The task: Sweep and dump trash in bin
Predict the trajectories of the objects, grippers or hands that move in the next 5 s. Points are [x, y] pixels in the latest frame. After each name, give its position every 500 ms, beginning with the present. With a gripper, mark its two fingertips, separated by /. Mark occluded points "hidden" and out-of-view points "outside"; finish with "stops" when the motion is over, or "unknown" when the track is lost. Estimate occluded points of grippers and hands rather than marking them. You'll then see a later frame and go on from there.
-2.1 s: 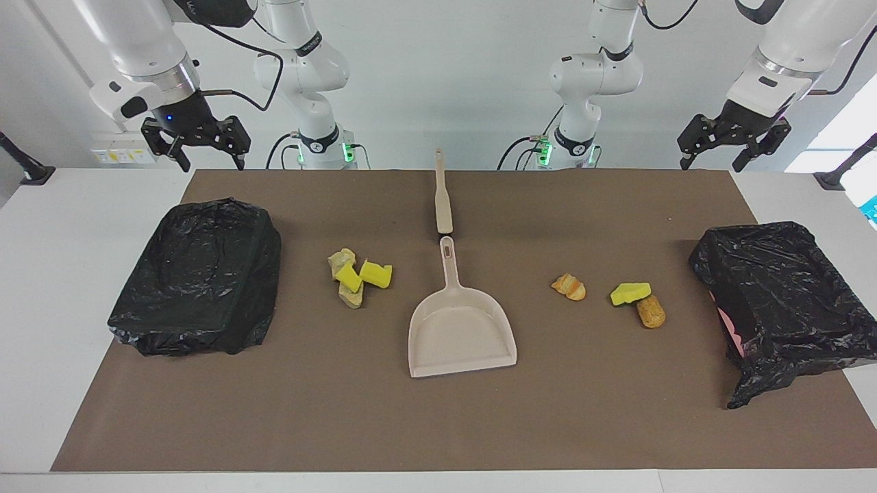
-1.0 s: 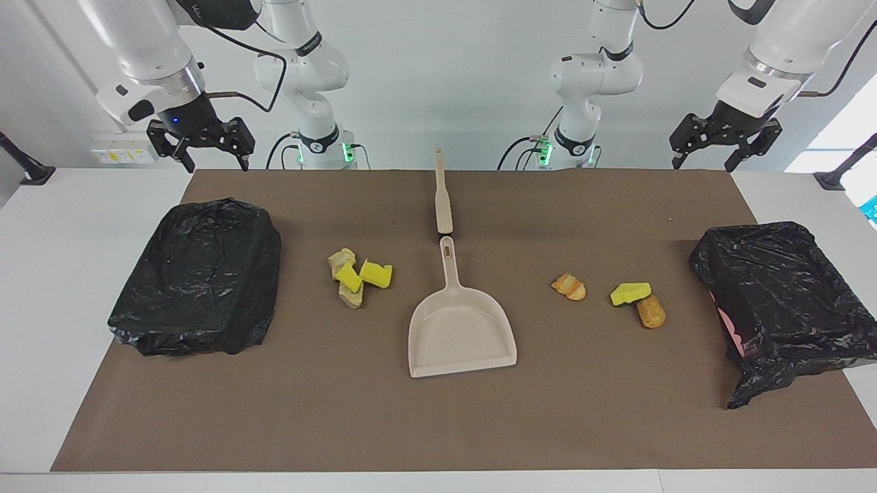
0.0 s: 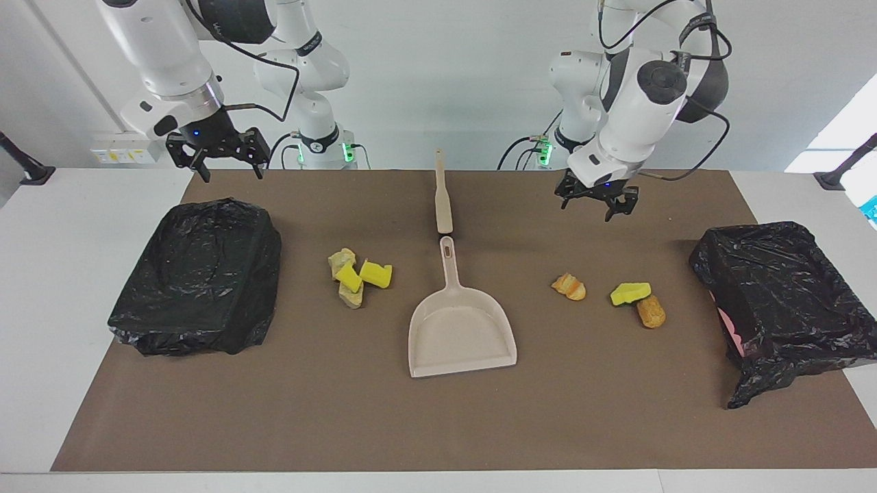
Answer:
beige hand brush: [443, 199] [443, 199] [443, 199] [443, 199] [443, 199] [443, 199] [443, 199] hidden [469, 199] [509, 229] [558, 254]
robot's left gripper: [568, 206]/[608, 217] [497, 200]/[534, 209] [445, 176]/[479, 183] [428, 173]/[459, 179] [426, 177]/[457, 182] [426, 179]/[455, 184] [429, 177]/[455, 181] [438, 178]/[447, 179] [457, 174]/[466, 174] [494, 197]/[503, 197] [553, 221]/[563, 222]
robot's right gripper: [209, 178]/[258, 175] [231, 196]/[278, 193] [265, 237]/[310, 233] [299, 264]/[342, 262] [315, 267]/[357, 264] [365, 277]/[407, 277] [388, 289]/[430, 288] [423, 281]/[463, 279] [425, 282]/[462, 277] [427, 276]/[463, 270] [430, 269]/[465, 261]

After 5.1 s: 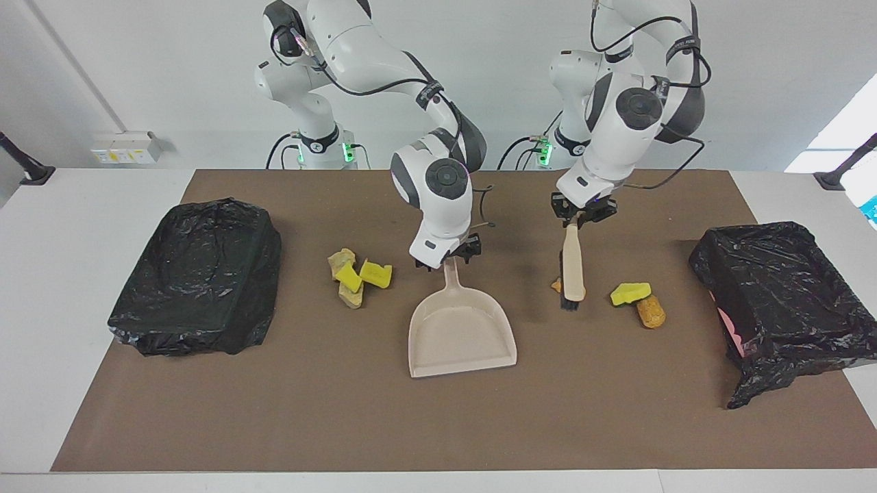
beige dustpan: [460, 322] [465, 323] [481, 321] [478, 297] [484, 274] stops
beige hand brush: [571, 260] [657, 279] [699, 277] [672, 269] [654, 267] [652, 275] [649, 280] [603, 277] [556, 263] [516, 245] [533, 240]
small croissant: [569, 286] [569, 286] [569, 286] [569, 286] [569, 286] [569, 286] [569, 286] [555, 279] [529, 264] [501, 251] [500, 249]
yellow-green sponge piece: [630, 293] [630, 293] [630, 293] [630, 293] [628, 293] [627, 294] [626, 294] [584, 286] [537, 271] [499, 258] [486, 258]
golden-brown nugget: [651, 311] [651, 311] [651, 311] [651, 311] [642, 314] [635, 317] [633, 318] [587, 311] [533, 299] [496, 291] [485, 290]
robot's left gripper: [568, 226]/[578, 227] [644, 243]/[655, 245] [693, 248]/[704, 250] [662, 240]/[672, 241] [639, 239]/[649, 239] [638, 251]/[648, 251] [639, 256]/[649, 256] [601, 251]/[611, 253] [555, 235]/[564, 238] [504, 210]/[512, 213] [531, 212]/[540, 214]
robot's right gripper: [430, 269]/[464, 262] [441, 267]/[453, 264] [431, 274]/[441, 267] [413, 273]/[419, 263] [428, 254]/[432, 243] stops

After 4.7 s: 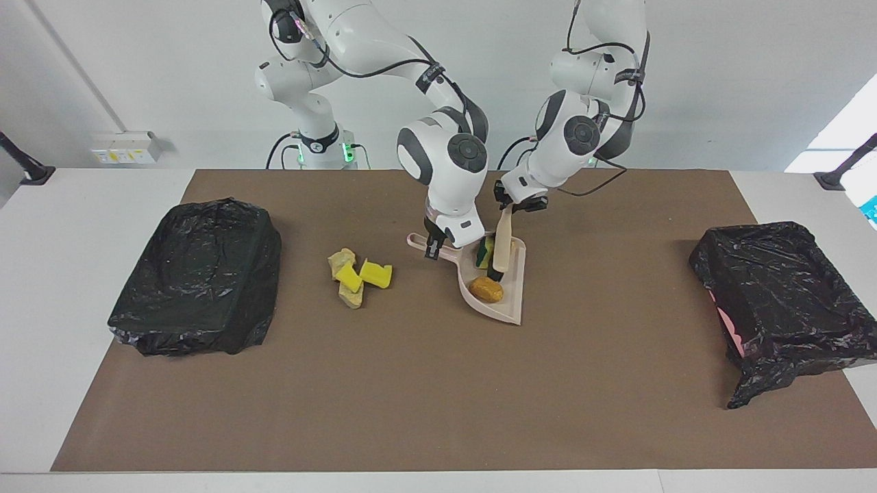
beige dustpan: [486, 271] [486, 271] [452, 277] [391, 286] [295, 279] [205, 260] [163, 241] [149, 242] [137, 242] [128, 239] [129, 232]
beige hand brush: [502, 238] [554, 241] [553, 236] [529, 228] [490, 210] stops
small croissant: [491, 246] [506, 251] [479, 256] [426, 263] [335, 254] [244, 238] [199, 218] [208, 221] stops
yellow-green sponge piece: [485, 255] [486, 261] [456, 266] [397, 273] [303, 264] [214, 248] [172, 232] [170, 235] [167, 237] [168, 230] [178, 231]
golden-brown nugget: [485, 289] [485, 291] [446, 297] [377, 305] [277, 297] [187, 278] [156, 259] [171, 266] [192, 270] [207, 254] [214, 251]
robot's left gripper: [502, 209]/[511, 212] [550, 213]/[559, 215] [559, 211]/[568, 211] [525, 200]/[535, 200] [480, 184]/[489, 184] [475, 188]/[493, 187] [492, 216]/[525, 215] [556, 245]/[593, 249] [603, 247]/[643, 250] [625, 250]/[664, 250] [625, 250]/[664, 250]
robot's right gripper: [430, 257]/[433, 247] [430, 257]/[433, 247] [407, 266]/[412, 255] [326, 258]/[335, 246] [226, 243]/[237, 232] [130, 226]/[141, 215] [77, 225]/[83, 213] [60, 235]/[62, 222] [52, 233]/[53, 218] [50, 218]/[53, 203] [56, 202]/[59, 187]

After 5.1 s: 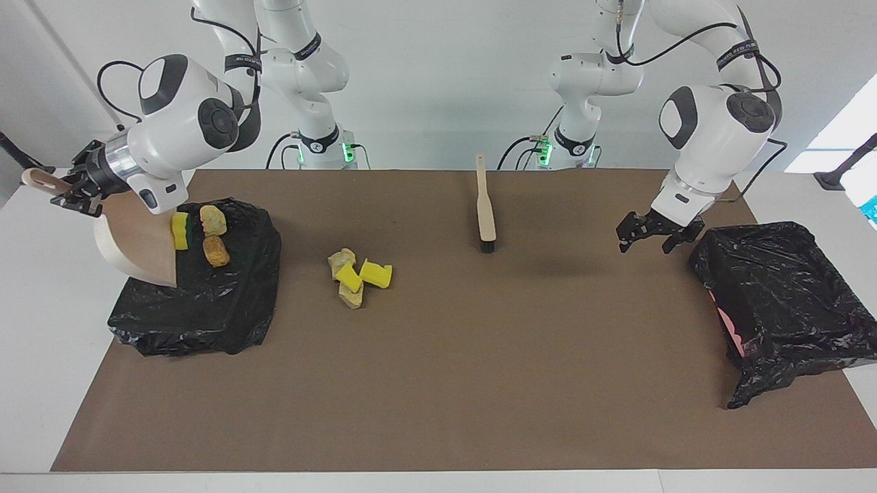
beige dustpan: [129, 231] [144, 220] [201, 216] [295, 249] [365, 283] [442, 329] [489, 336] [502, 342] stops
robot's right gripper: [57, 201]/[60, 186] [60, 174]/[65, 159] [130, 158]/[143, 149] [256, 175]/[272, 172] [351, 214]/[366, 213] [430, 263]/[444, 263] [477, 274]/[491, 273] [487, 281]/[500, 280] [485, 274]/[513, 272] [479, 239]/[519, 235] [478, 190]/[514, 186]

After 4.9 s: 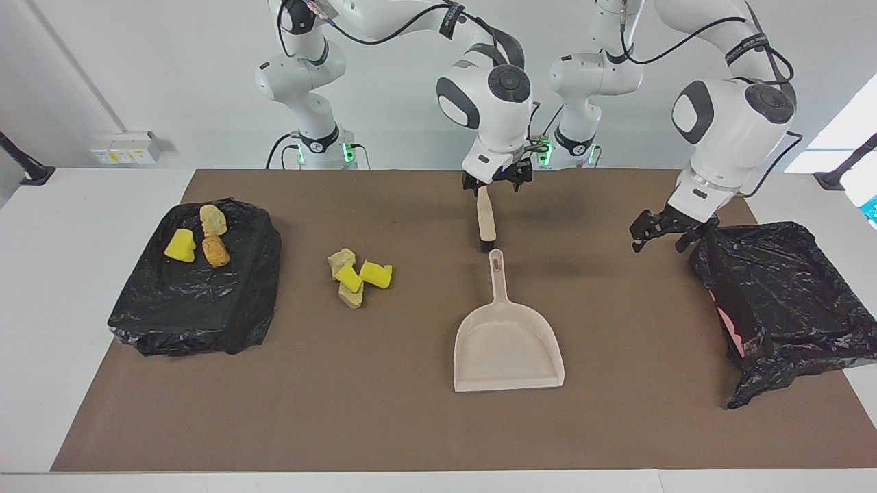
beige dustpan: [507, 338] [507, 338] [507, 338] [507, 338] [507, 338] [504, 340] [512, 349] [524, 347] [497, 311] [473, 282] [464, 274]
beige hand brush: [485, 208] [485, 208] [485, 208] [485, 208] [485, 208] [475, 208] [428, 214] [352, 231] [312, 249] [320, 256] [350, 260]
pale bread piece: [341, 262] [341, 262] [341, 262] [341, 262] [341, 262] [341, 262] [341, 262] [341, 262] [341, 262] [342, 262] [368, 262]
striped bread piece: [351, 293] [351, 293] [351, 293] [351, 293] [351, 293] [351, 293] [351, 293] [351, 293] [351, 293] [351, 293] [371, 293]
yellow sponge piece: [348, 278] [348, 278] [348, 278] [348, 278] [348, 278] [348, 278] [348, 278] [348, 278] [348, 278] [348, 278] [373, 278]
yellow sponge piece: [375, 275] [375, 275] [375, 275] [375, 275] [375, 275] [375, 275] [375, 275] [375, 275] [375, 275] [375, 275] [396, 270]
robot's left gripper: [636, 249]/[676, 249] [611, 254]/[651, 258] [527, 274]/[566, 282] [484, 265]/[523, 272] [484, 271]/[521, 276] [494, 276]/[507, 278] [511, 284]/[524, 286] [555, 288]/[568, 295] [563, 278]/[570, 289] [528, 257]/[531, 269] [523, 251]/[527, 262]
robot's right gripper: [477, 196]/[514, 192] [466, 178]/[498, 174] [466, 175]/[497, 171] [468, 176]/[496, 172] [475, 177]/[487, 175] [470, 177]/[479, 176] [428, 169]/[437, 170] [357, 188]/[368, 190] [314, 203]/[325, 204] [319, 211]/[329, 213] [349, 218]/[358, 219]

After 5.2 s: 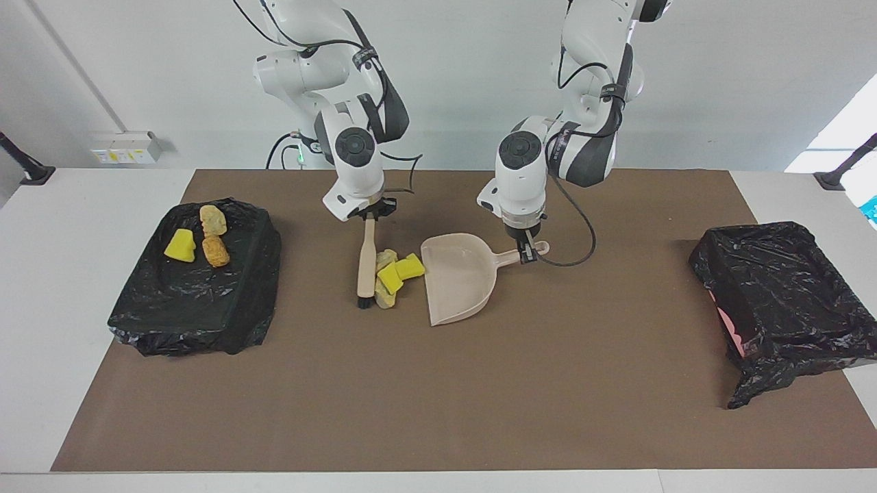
beige dustpan: [463, 274] [463, 278] [468, 287] [487, 293] [538, 284] [610, 263] [676, 246] [741, 235] [797, 250] [840, 267] [858, 268]
beige hand brush: [367, 260] [413, 262] [436, 254] [431, 242] [430, 226] [443, 208] stops
pale bread piece: [385, 262] [435, 268] [459, 274] [477, 279] [526, 270] [596, 248] [661, 232] [722, 221] [775, 237] [772, 261] [768, 268]
striped bread piece: [385, 293] [423, 296] [453, 304] [472, 310] [522, 301] [592, 281] [661, 265] [728, 253] [785, 267] [783, 292] [774, 299]
yellow sponge piece: [391, 278] [441, 296] [475, 300] [496, 308] [548, 301] [620, 282] [690, 265] [755, 251] [813, 264] [812, 298] [800, 316]
yellow sponge piece: [410, 267] [459, 277] [482, 278] [500, 285] [551, 277] [623, 256] [689, 239] [753, 225] [808, 235] [806, 260] [810, 274]
robot's left gripper: [522, 252]/[525, 263] [520, 257]/[524, 267] [527, 266]/[531, 277] [548, 276]/[552, 287] [591, 275]/[595, 287] [680, 257]/[684, 270] [751, 239]/[756, 252] [820, 213]/[826, 225] outside outside outside
robot's right gripper: [367, 218]/[376, 219] [418, 220]/[427, 220] [441, 212]/[450, 211] [420, 193]/[430, 192] [428, 180]/[439, 179] [438, 165]/[448, 165] [440, 168]/[448, 167] [438, 172]/[447, 172] [436, 172]/[460, 172] [420, 192]/[455, 192] [369, 223]/[408, 227]

